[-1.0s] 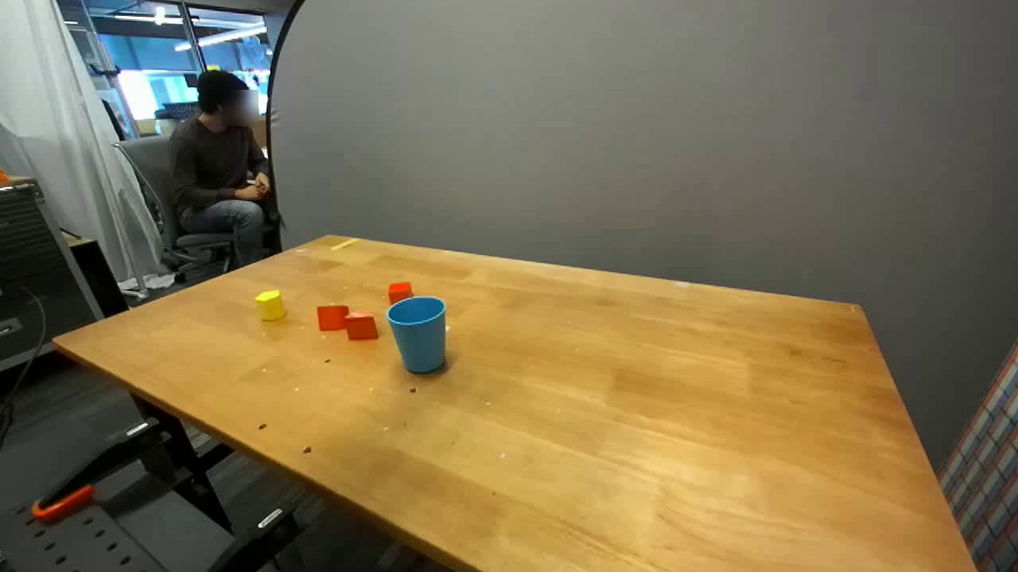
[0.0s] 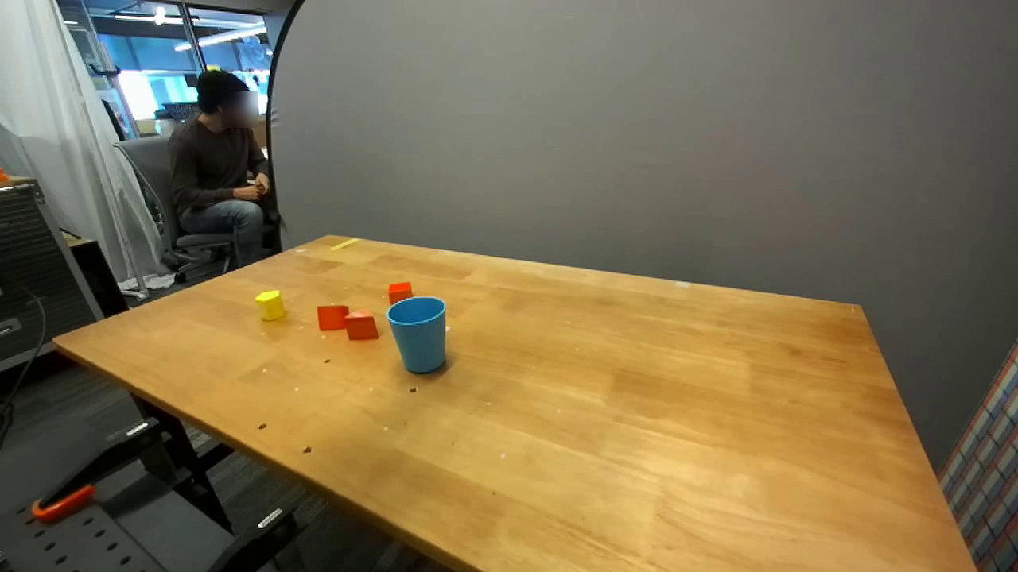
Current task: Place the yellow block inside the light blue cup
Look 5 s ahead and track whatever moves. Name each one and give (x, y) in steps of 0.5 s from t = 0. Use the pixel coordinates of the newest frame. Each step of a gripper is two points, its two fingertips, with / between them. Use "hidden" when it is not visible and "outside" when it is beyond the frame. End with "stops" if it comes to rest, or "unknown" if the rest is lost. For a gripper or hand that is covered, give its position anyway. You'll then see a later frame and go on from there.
gripper: outside (355, 77)/(272, 65) (303, 199)/(229, 189) (325, 253)/(260, 248) (321, 276)/(260, 271) (329, 274)/(271, 272) (319, 265)/(270, 272) (300, 286)/(250, 293) (313, 296)/(265, 302) (298, 307)/(250, 309) (289, 310)/(256, 315)

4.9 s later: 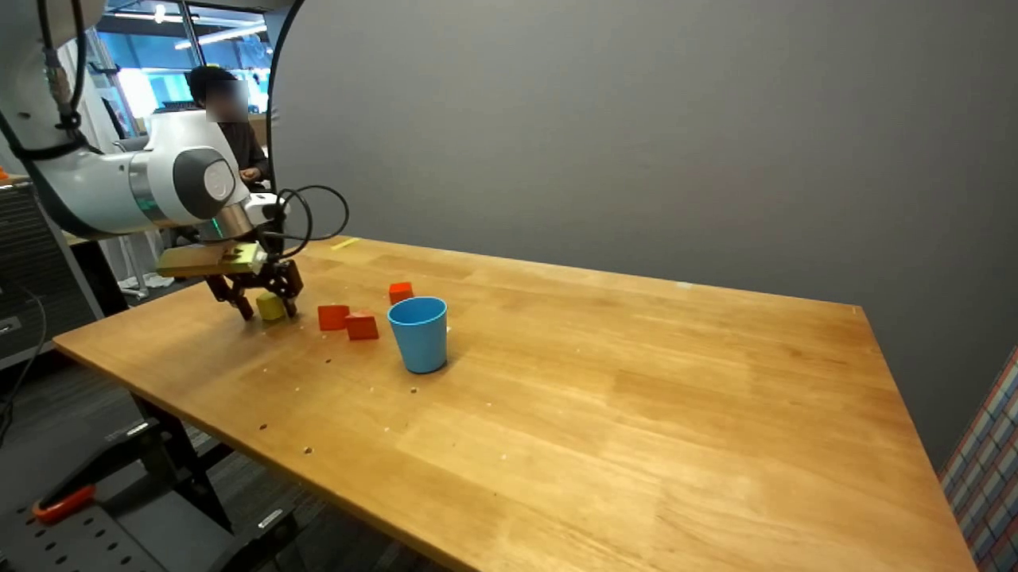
yellow block: (270, 305) (280, 301) (313, 265) (354, 247) (390, 254) (406, 268) hidden hidden hidden hidden hidden
gripper: (291, 312)/(250, 316) (292, 308)/(271, 312) (333, 269)/(316, 273) (370, 245)/(356, 247) (401, 264)/(392, 259) (414, 283)/(409, 274) (422, 285)/(414, 265) (380, 260)/(358, 244) (332, 229)/(300, 217) (293, 197)/(252, 184) (228, 178)/(178, 160)

